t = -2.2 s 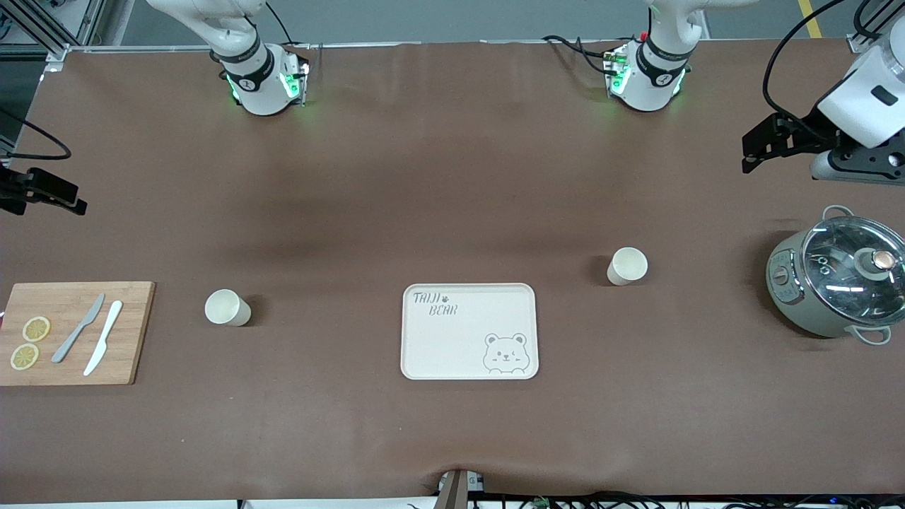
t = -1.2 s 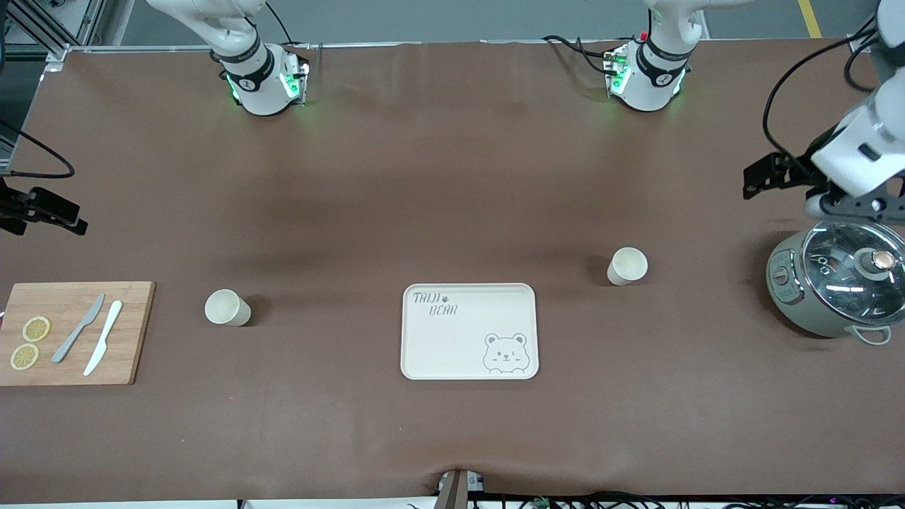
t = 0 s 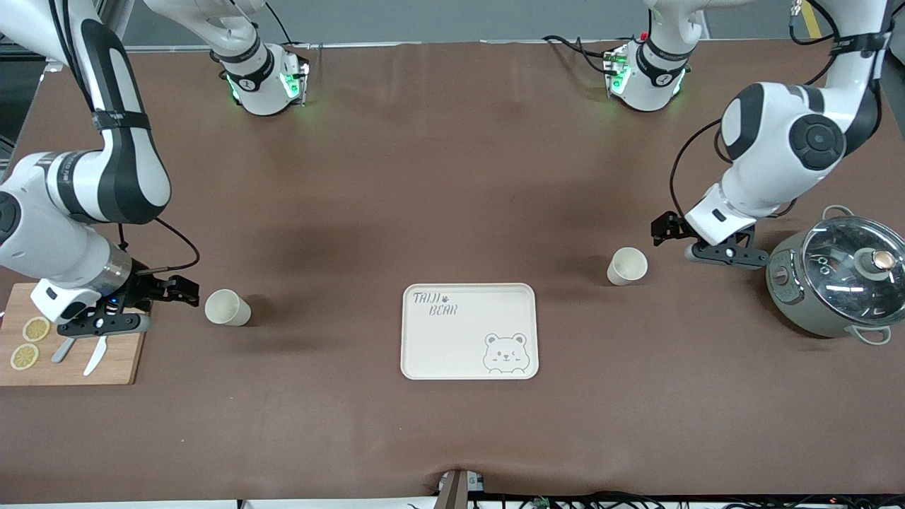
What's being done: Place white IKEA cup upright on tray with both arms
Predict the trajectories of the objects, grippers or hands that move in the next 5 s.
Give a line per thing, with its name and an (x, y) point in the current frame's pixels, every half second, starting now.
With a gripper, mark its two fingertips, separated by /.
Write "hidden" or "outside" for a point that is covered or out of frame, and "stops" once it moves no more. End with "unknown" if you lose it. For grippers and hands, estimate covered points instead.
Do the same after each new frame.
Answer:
white cup: (628, 266) (628, 266) (628, 266) (628, 266) (628, 266) (628, 266) (633, 272) (629, 280) (603, 284) (561, 281) (527, 281)
robot's left gripper: (657, 243)/(700, 248) (645, 246)/(686, 252) (637, 255)/(676, 260) (628, 264)/(665, 269) (626, 266)/(663, 271) (629, 267)/(658, 271) (642, 272)/(645, 273) (645, 289)/(646, 289) (619, 292)/(620, 292) (568, 284)/(570, 283) (538, 287)/(540, 287)
robot's right gripper: (150, 307)/(195, 302) (142, 306)/(185, 299) (157, 312)/(198, 305) (168, 316)/(208, 308) (171, 316)/(210, 308) (175, 315)/(214, 307) (178, 315)/(216, 307) (181, 314)/(219, 306) (184, 316)/(222, 309) stops

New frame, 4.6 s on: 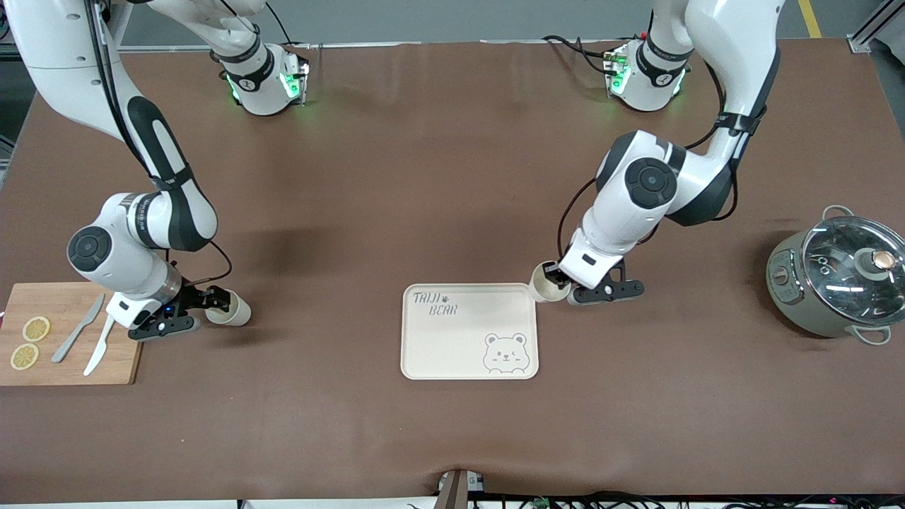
white cup: (226, 307) (226, 307) (226, 307) (221, 308) (218, 308) (252, 312) (291, 315) (332, 321) (376, 329) (409, 327) (419, 328)
white cup: (550, 281) (522, 281) (499, 292) (487, 300) (479, 306) stops
robot's left gripper: (561, 285)/(562, 285) (531, 286)/(532, 285) (509, 293)/(511, 293) (496, 303)/(498, 303) (488, 310)/(489, 309) (488, 312)/(491, 311) (475, 315)/(504, 308) (473, 313)/(510, 304) (493, 306)/(532, 294) (553, 303)/(596, 293) (629, 313)/(675, 305)
robot's right gripper: (187, 316)/(225, 308) (188, 316)/(226, 308) (201, 315)/(219, 311) (209, 315)/(211, 314) (209, 315)/(210, 314) (214, 314)/(215, 314) (265, 319)/(267, 319) (322, 318)/(324, 318) (369, 327)/(370, 327) (402, 325)/(403, 326) (413, 325)/(415, 325)

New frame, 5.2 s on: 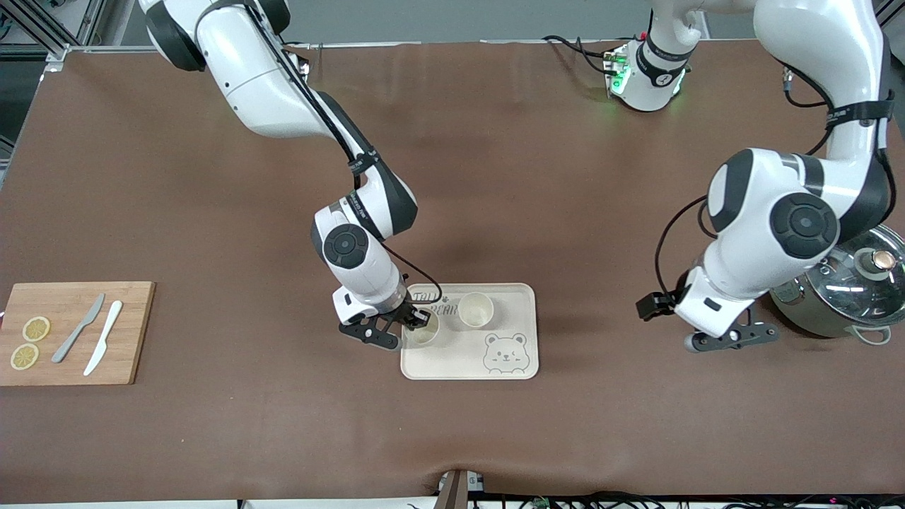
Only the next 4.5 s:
robot's left gripper: (646, 316)/(692, 309) (692, 319)/(741, 315) (723, 296)/(776, 293) (736, 239)/(795, 238) (730, 187)/(791, 188) (719, 182)/(780, 184) (725, 182)/(785, 184) stops
robot's right gripper: (411, 325)/(413, 326) (409, 326)/(410, 326) (409, 325)/(410, 326) (401, 325)/(414, 329) (383, 322)/(419, 333) (327, 270)/(372, 281) (206, 188)/(256, 191) (53, 175)/(103, 176) stops

